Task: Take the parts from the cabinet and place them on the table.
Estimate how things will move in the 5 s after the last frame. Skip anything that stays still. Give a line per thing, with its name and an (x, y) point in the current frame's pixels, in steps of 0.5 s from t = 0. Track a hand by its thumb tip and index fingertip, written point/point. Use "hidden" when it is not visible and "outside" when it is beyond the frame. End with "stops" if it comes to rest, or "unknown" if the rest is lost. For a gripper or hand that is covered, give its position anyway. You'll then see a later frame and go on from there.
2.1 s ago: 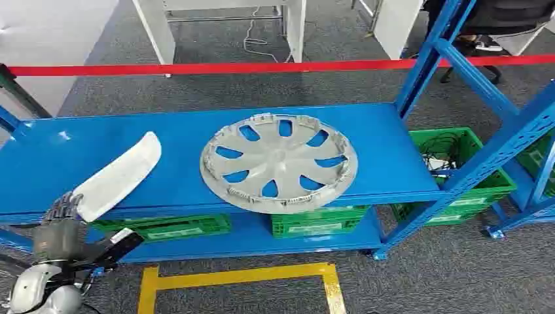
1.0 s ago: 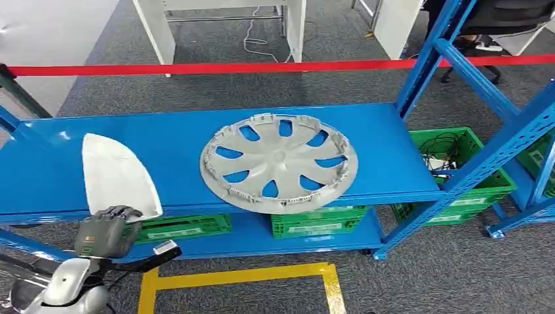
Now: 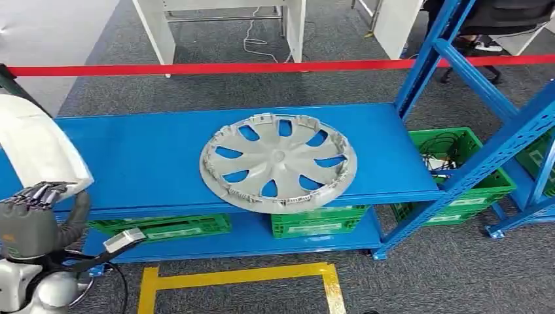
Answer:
white curved plastic cover: (39, 149) (17, 149) (13, 156) (9, 162) (4, 169) (3, 168) (12, 155) (8, 155) (14, 149) (20, 143) (23, 140)
left robot hand: (83, 192)/(73, 183) (62, 191)/(55, 184) (57, 194)/(48, 187) (53, 198)/(41, 190) (49, 201)/(34, 193) (46, 199)/(32, 192) (56, 193)/(42, 185) (51, 193)/(35, 185) (57, 189)/(42, 182) (63, 186)/(48, 179) (67, 184)/(53, 177)

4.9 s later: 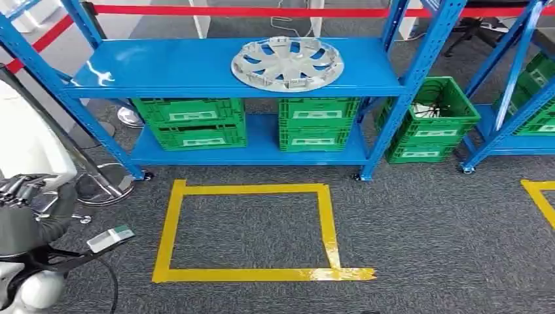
white curved plastic cover: (24, 139) (20, 147) (15, 155) (10, 154) (11, 152) (9, 155) (6, 157) (1, 172) (0, 177) stops
left robot hand: (68, 183)/(54, 176) (62, 189)/(49, 182) (57, 195)/(44, 188) (51, 193)/(36, 186) (53, 192)/(37, 185) (50, 194)/(34, 187) (48, 195)/(30, 188) (31, 206)/(13, 198) (28, 209)/(8, 202) (14, 210)/(2, 203) (12, 204)/(0, 198)

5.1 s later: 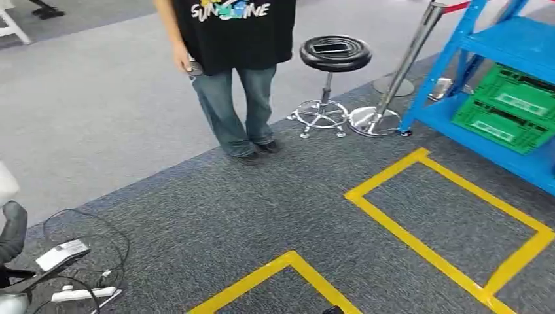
white curved plastic cover: (0, 180) (0, 177) (0, 175) (2, 171) (5, 165) (6, 160) (9, 156) (14, 153) (19, 149) (23, 149) (32, 145)
left robot hand: (13, 202)/(0, 196) (22, 204)/(3, 197) (21, 201)/(2, 196) (34, 204)/(14, 197) (40, 199)/(20, 191) (44, 194)/(25, 186) (49, 191)/(32, 183) (55, 191)/(38, 182) (59, 188)/(42, 180) (62, 191)/(47, 183) (71, 191)/(58, 182)

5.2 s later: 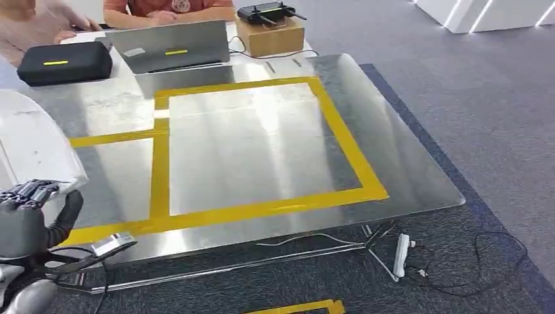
white curved plastic cover: (36, 144) (42, 142) (48, 140) (54, 138) (44, 144) (43, 140) (51, 132) (90, 139) (115, 157) (119, 166) (119, 164)
left robot hand: (75, 191)/(62, 182) (81, 188)/(70, 180) (88, 185)/(78, 178) (95, 182)/(86, 175) (84, 181)/(76, 173) (77, 177)/(75, 167) (79, 171)/(83, 161) (105, 177)/(112, 167) (118, 191)/(114, 155) (118, 189)/(105, 146) (117, 187)/(100, 143)

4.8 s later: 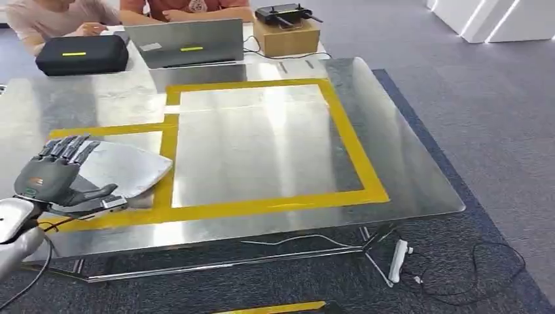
white curved plastic cover: (120, 169) (119, 157) (127, 137) (128, 123) (147, 105) (158, 90) (177, 75) (181, 63) (186, 47) (190, 39) (198, 31)
left robot hand: (116, 186)/(98, 142) (117, 190)/(102, 145) (111, 194)/(92, 151) (107, 214)/(87, 173) (102, 235)/(79, 195) (166, 302)/(141, 289) outside outside outside outside outside

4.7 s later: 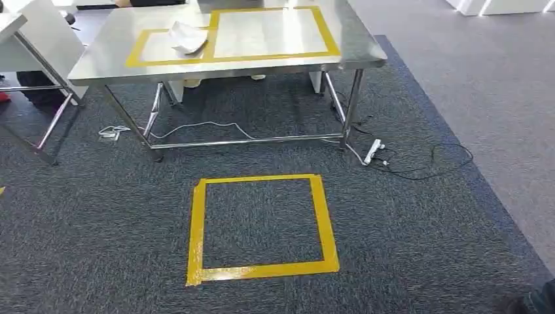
white curved plastic cover: (187, 37) (205, 27) (204, 25) (205, 24) (205, 23) (203, 20) (202, 18) (209, 17) (220, 15) (223, 14) (230, 15)

